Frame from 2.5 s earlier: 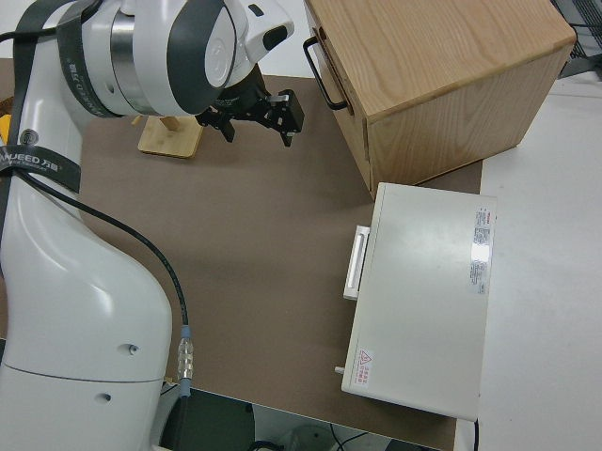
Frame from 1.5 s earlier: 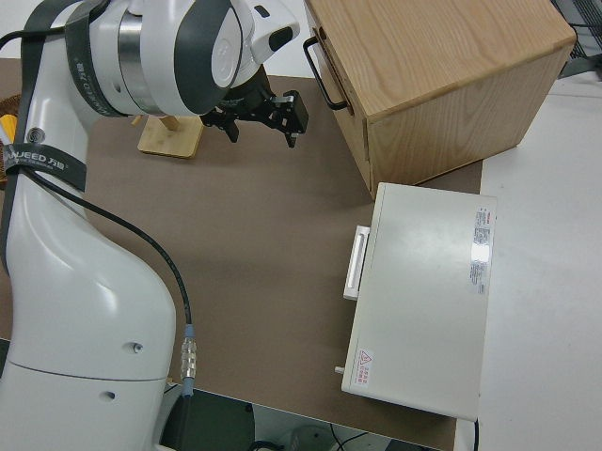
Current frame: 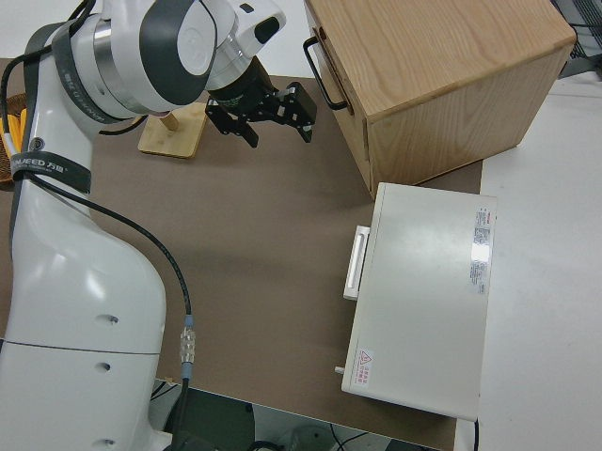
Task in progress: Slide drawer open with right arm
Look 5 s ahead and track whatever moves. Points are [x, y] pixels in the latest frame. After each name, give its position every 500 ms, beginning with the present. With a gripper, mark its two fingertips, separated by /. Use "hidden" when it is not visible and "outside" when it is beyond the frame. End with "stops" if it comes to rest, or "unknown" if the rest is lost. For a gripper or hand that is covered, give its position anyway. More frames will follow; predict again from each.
wooden drawer with black handle: [407, 57] [407, 57] [407, 57] [407, 57] [407, 57] [407, 57] [407, 57] [407, 57] [407, 57] [405, 58] [391, 63]
robot's right gripper: [310, 139]/[259, 144] [306, 116]/[264, 135] [304, 87]/[273, 118] [300, 65]/[282, 104] [295, 66]/[288, 105] [298, 57]/[301, 95] [306, 53]/[313, 89] [320, 54]/[326, 86] [323, 55]/[328, 85] [325, 66]/[327, 74] [320, 69]/[322, 76]

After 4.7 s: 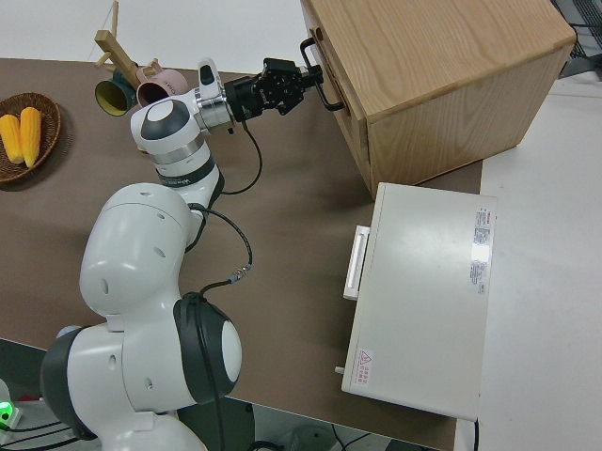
wooden drawer with black handle: [404, 58] [385, 66] [365, 73] [345, 81] [325, 88] [306, 96] [287, 103] [274, 108] stops
small green carton: hidden hidden [352, 92] [334, 98] [315, 105] [297, 113] [278, 121] [266, 126] stops
robot's right gripper: [323, 69]/[324, 75] [316, 71]/[318, 77] [284, 83]/[286, 89] [262, 93]/[264, 99] [238, 102]/[240, 108] [212, 112]/[215, 117] [191, 121]/[194, 126] [190, 121]/[194, 126] [178, 119]/[185, 130] [163, 112]/[182, 139] [159, 119]/[165, 144]

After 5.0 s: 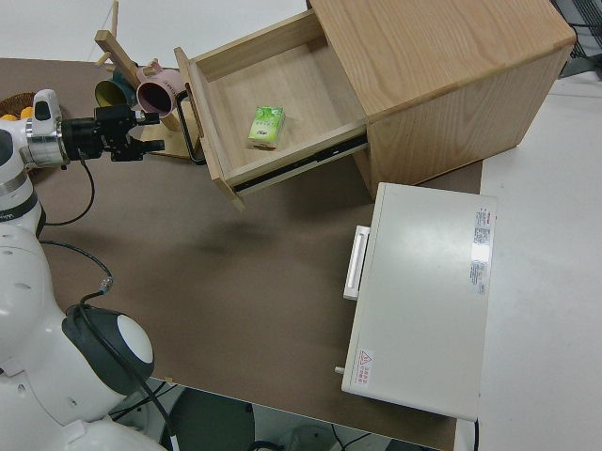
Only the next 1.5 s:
robot's right gripper: [159, 119]/[165, 144] [176, 118]/[158, 135] [206, 125]/[169, 125] [268, 125]/[221, 117]

